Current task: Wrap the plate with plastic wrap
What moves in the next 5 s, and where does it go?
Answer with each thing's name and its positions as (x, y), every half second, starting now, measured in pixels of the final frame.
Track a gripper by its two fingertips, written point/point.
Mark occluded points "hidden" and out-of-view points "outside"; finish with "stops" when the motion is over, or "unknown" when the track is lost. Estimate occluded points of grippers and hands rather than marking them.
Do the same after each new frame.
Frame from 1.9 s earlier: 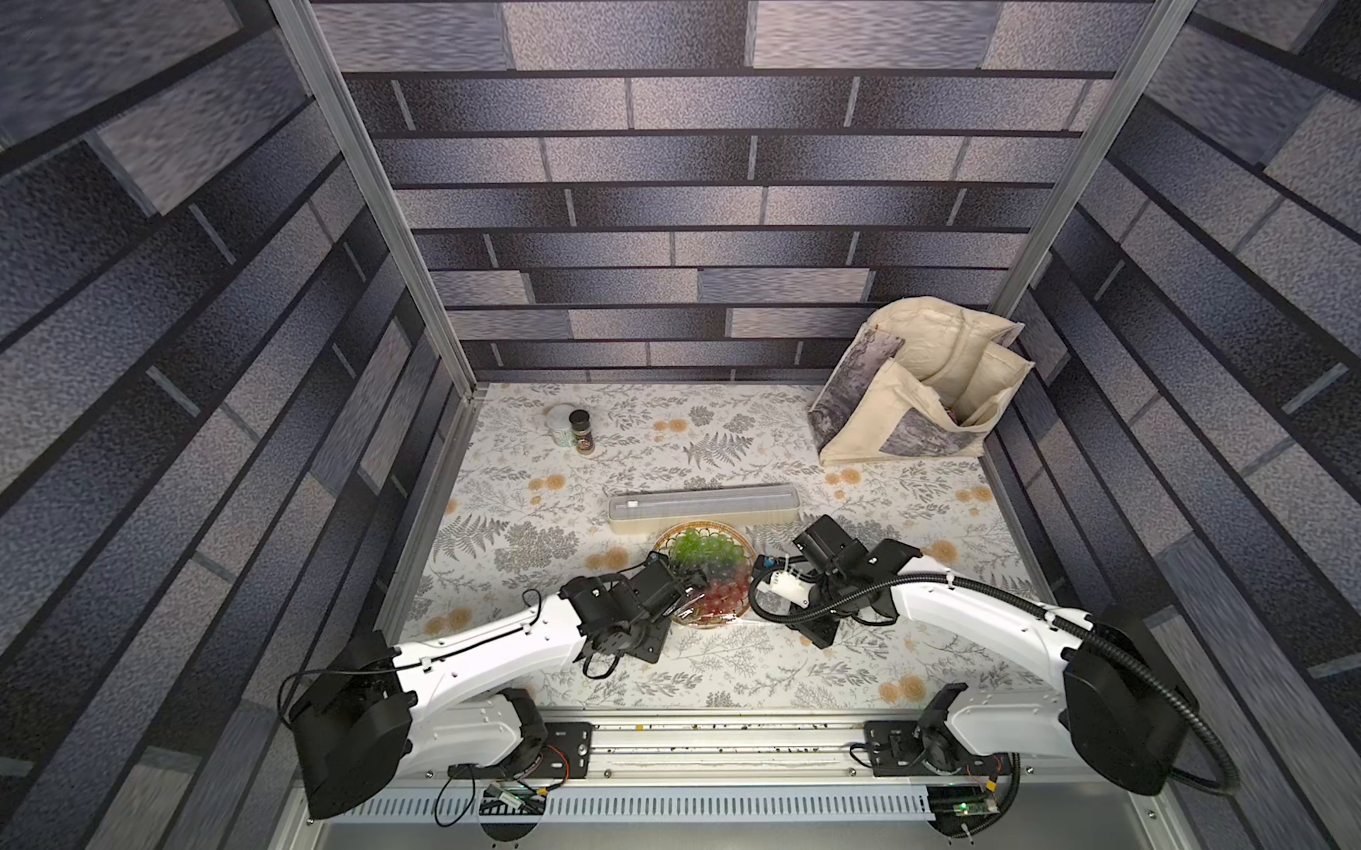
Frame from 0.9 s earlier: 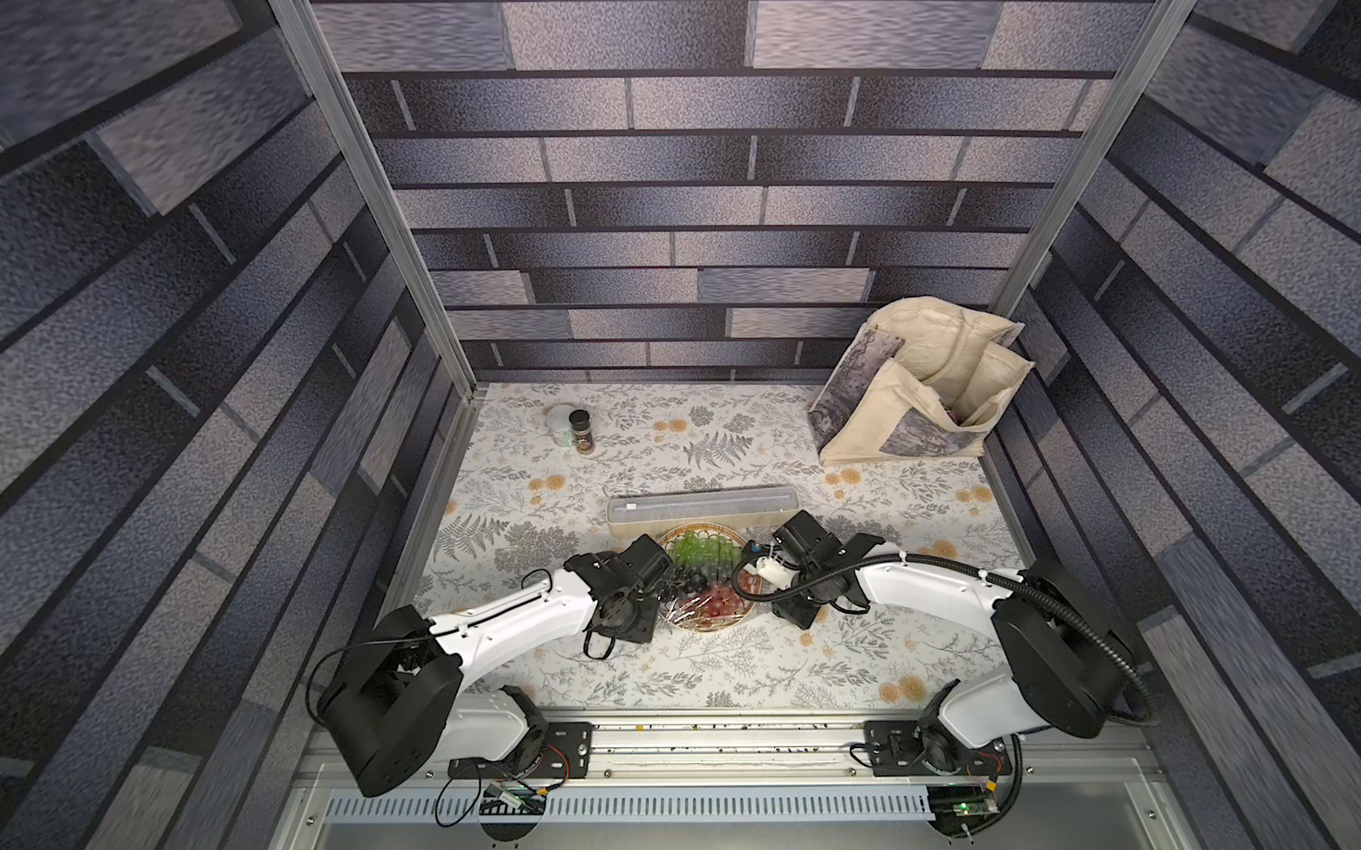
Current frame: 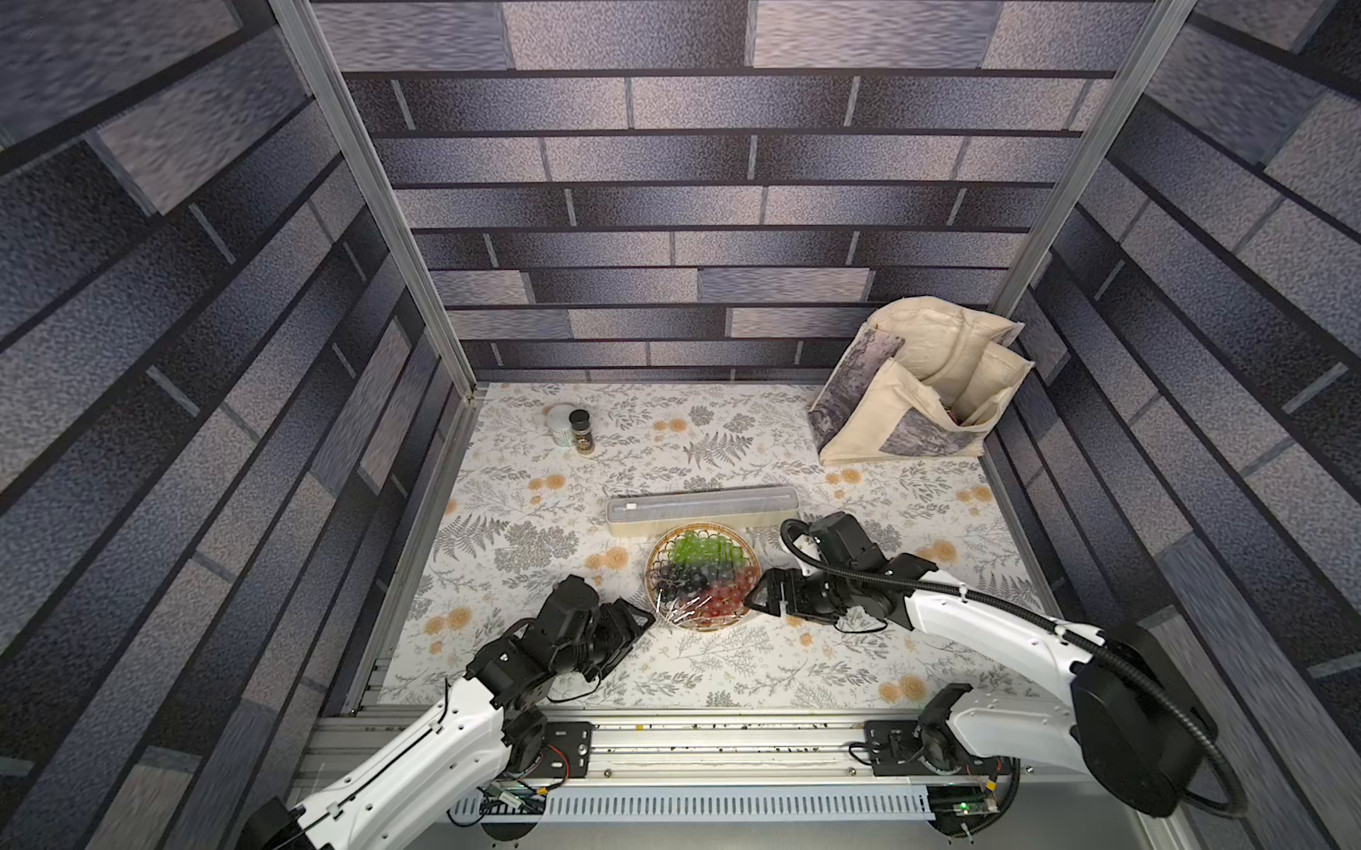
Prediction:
robot's left gripper: (631, 646)/(653, 621) (640, 630)/(658, 600) (651, 624)/(670, 593) (667, 608)/(685, 578) (666, 609)/(685, 579) (673, 608)/(693, 578) (627, 596)/(645, 564) (577, 556)/(595, 525) (603, 534)/(619, 513) (610, 518)/(621, 506) (610, 509)/(625, 494)
robot's right gripper: (745, 603)/(785, 610) (728, 578)/(762, 601) (713, 566)/(739, 596) (720, 566)/(747, 596) (723, 579)/(754, 609) (713, 568)/(740, 600) (729, 562)/(760, 591) (747, 549)/(782, 571) (787, 493)/(824, 502) (788, 498)/(808, 502) (792, 493)/(810, 497)

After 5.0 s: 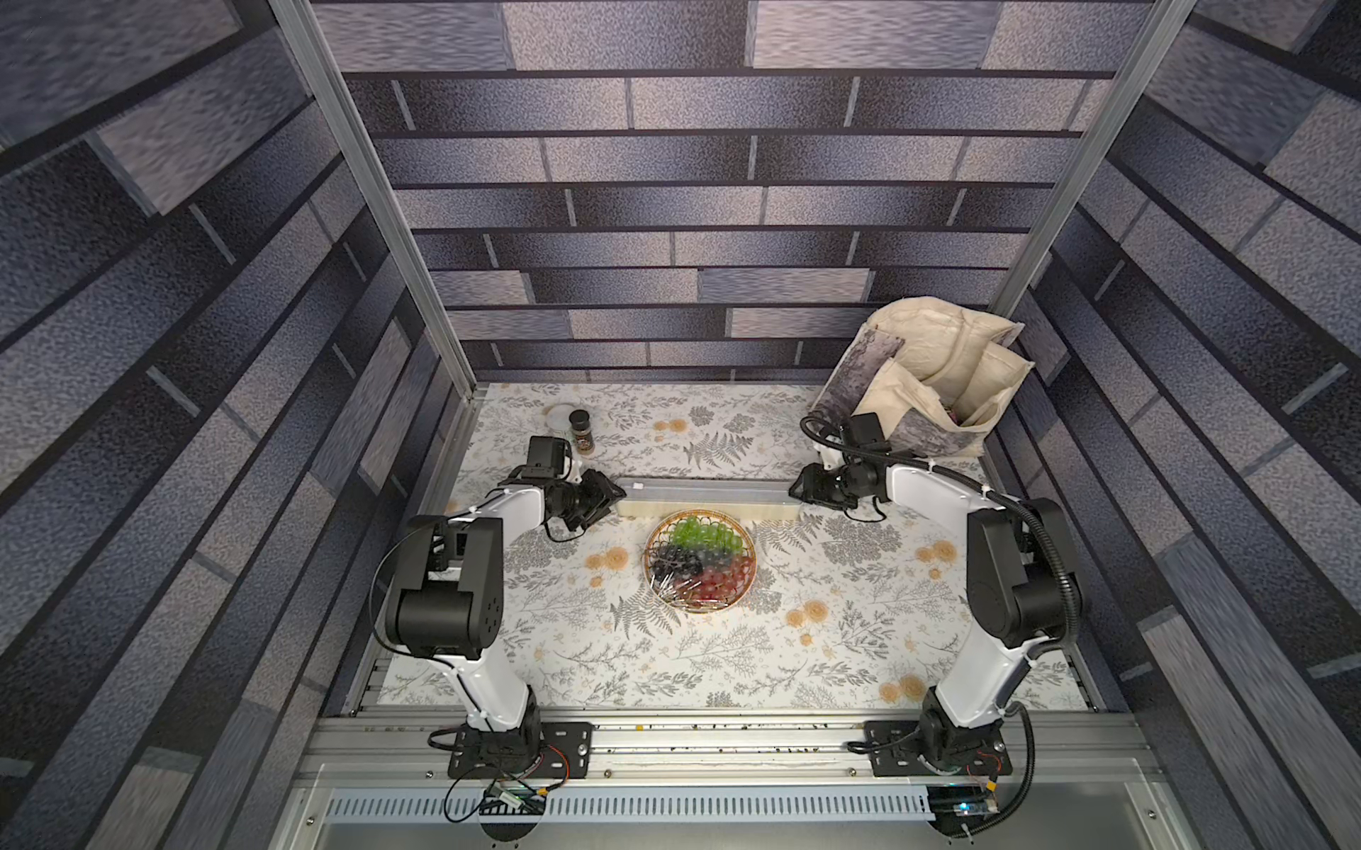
robot's left gripper: (610, 509)/(625, 494) (620, 510)/(637, 490) (639, 507)/(654, 491) (647, 493)/(658, 482) (649, 484)/(663, 472) (644, 477)/(661, 465) (629, 475)/(650, 465) (578, 470)/(596, 458) (609, 501)/(626, 483) (624, 488)/(640, 469) (596, 481)/(611, 464)
robot's right gripper: (792, 493)/(810, 497) (792, 492)/(812, 497) (793, 492)/(813, 497) (794, 492)/(814, 496) (794, 492)/(814, 496) (794, 492)/(814, 496) (795, 492)/(815, 496) (805, 453)/(820, 453) (764, 477)/(796, 482) (769, 492)/(800, 512) (770, 441)/(803, 447)

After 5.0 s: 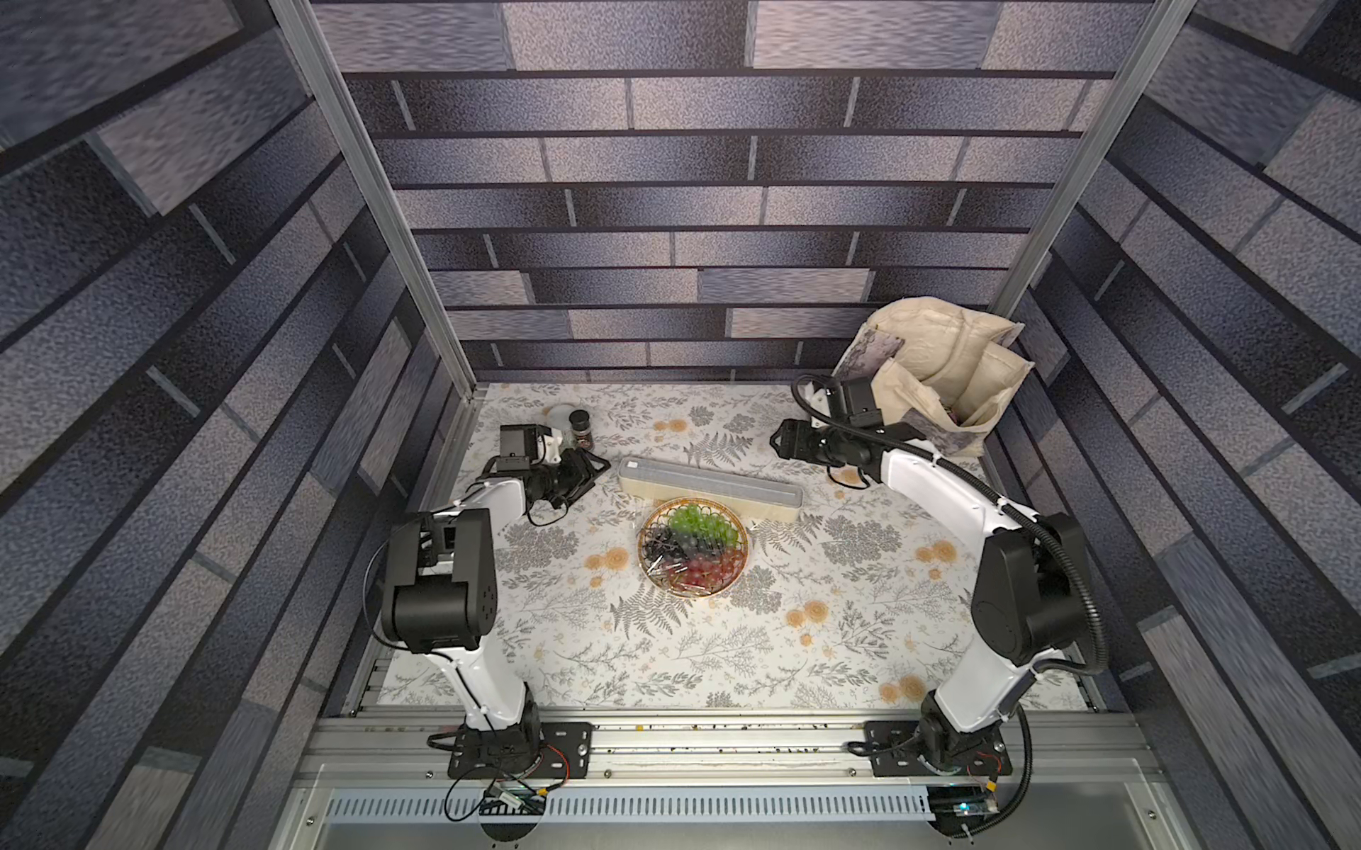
robot's right gripper: (770, 441)/(803, 447) (665, 442)/(691, 436) (633, 448)/(656, 441) (625, 457)/(647, 450) (626, 459)/(648, 451) (636, 461)/(658, 452) (653, 465)/(675, 457) (673, 466)/(697, 459) (649, 446)/(679, 437) (643, 462)/(668, 453) (648, 463)/(669, 455)

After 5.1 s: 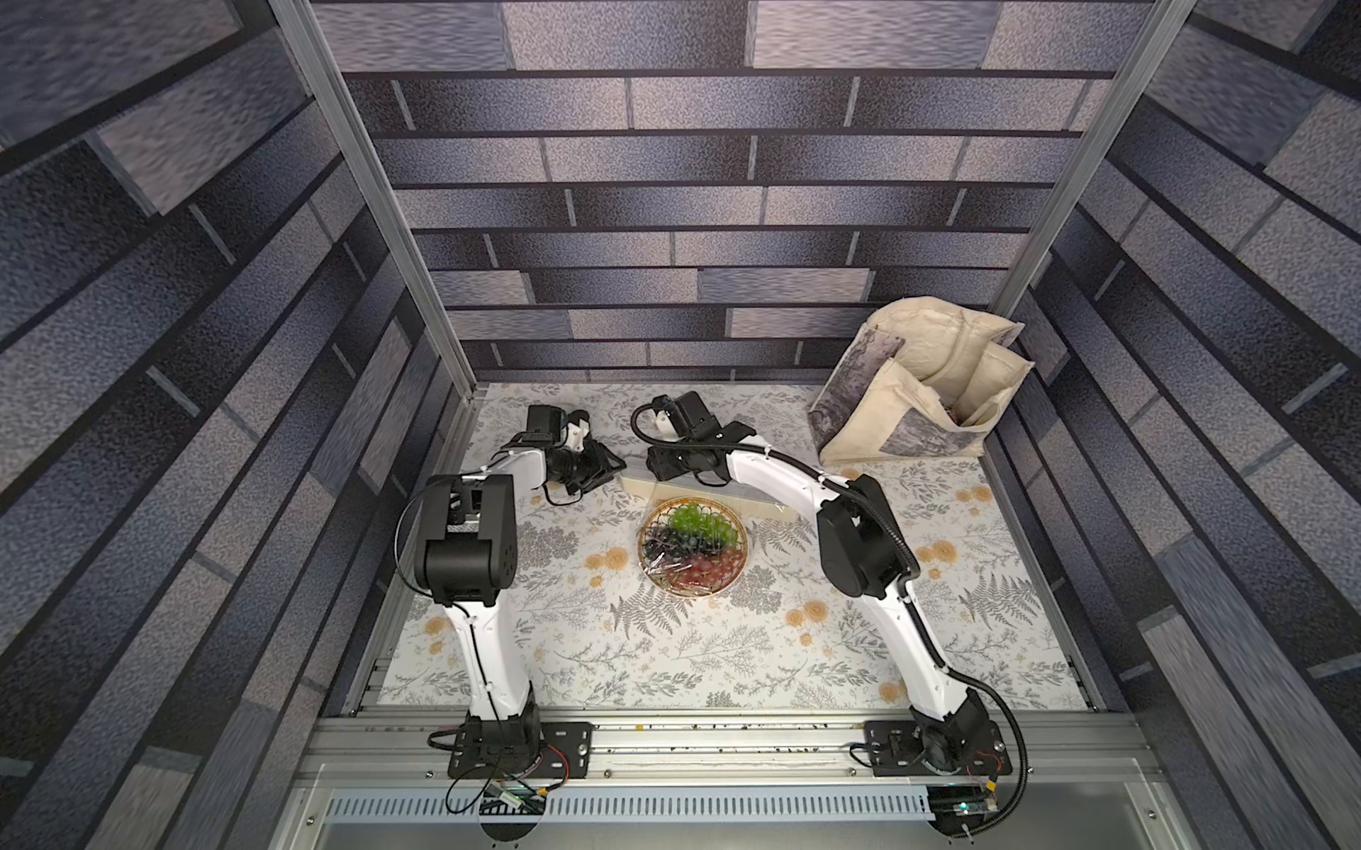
long plastic wrap dispenser: (712, 489) (712, 489) (712, 489) (712, 489) (712, 489) (714, 488) (712, 487) (710, 465) stops
robot's left gripper: (613, 476)/(625, 466) (613, 476)/(625, 466) (613, 476)/(625, 466) (612, 476)/(625, 466) (612, 476)/(624, 466) (605, 479)/(622, 466) (623, 498)/(638, 482) (637, 466)/(650, 452) (656, 467)/(672, 459) (665, 496)/(682, 489) (663, 518)/(678, 509)
robot's right gripper: (651, 463)/(671, 456) (667, 466)/(686, 460) (690, 470)/(709, 464) (728, 477)/(749, 472) (767, 484)/(789, 480) (792, 485)/(827, 483) (772, 525)/(808, 537) (758, 471)/(789, 484) (733, 487)/(756, 493) (715, 502)/(741, 513) (701, 517)/(728, 533)

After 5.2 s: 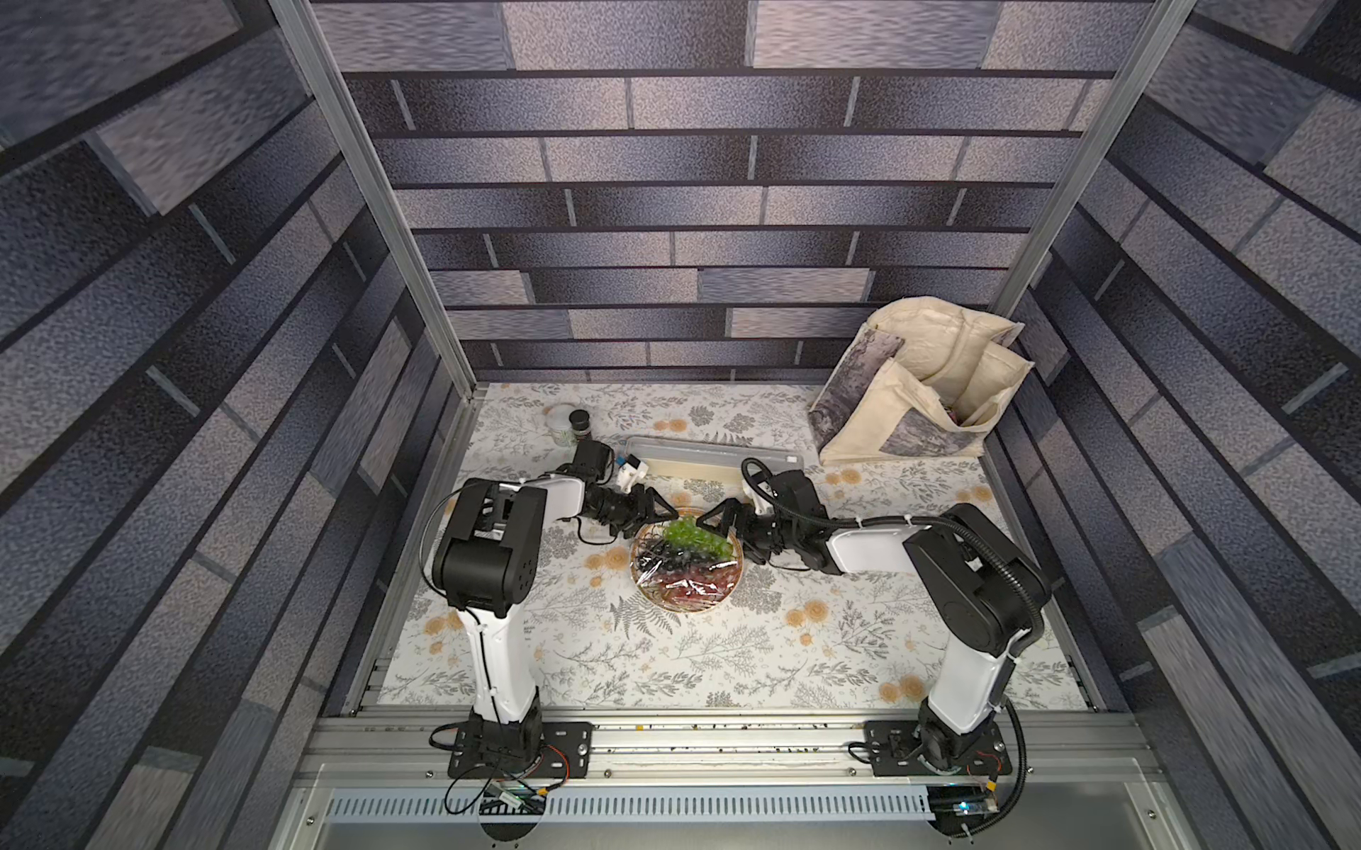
robot's left gripper: (663, 526)/(678, 516) (631, 515)/(646, 502) (641, 549)/(657, 535) (622, 536)/(638, 521) (620, 585)/(637, 568) (630, 596)/(647, 577) (639, 600)/(657, 581) (651, 600)/(670, 581) (624, 574)/(646, 553) (494, 521)/(540, 497) (495, 516)/(543, 501)
robot's right gripper: (696, 524)/(722, 544) (722, 527)/(756, 548) (698, 542)/(734, 563) (712, 526)/(748, 539) (658, 504)/(684, 500) (655, 529)/(681, 528) (703, 510)/(736, 518) (710, 557)/(746, 567) (760, 525)/(797, 541) (857, 504)/(908, 506) (853, 510)/(902, 510)

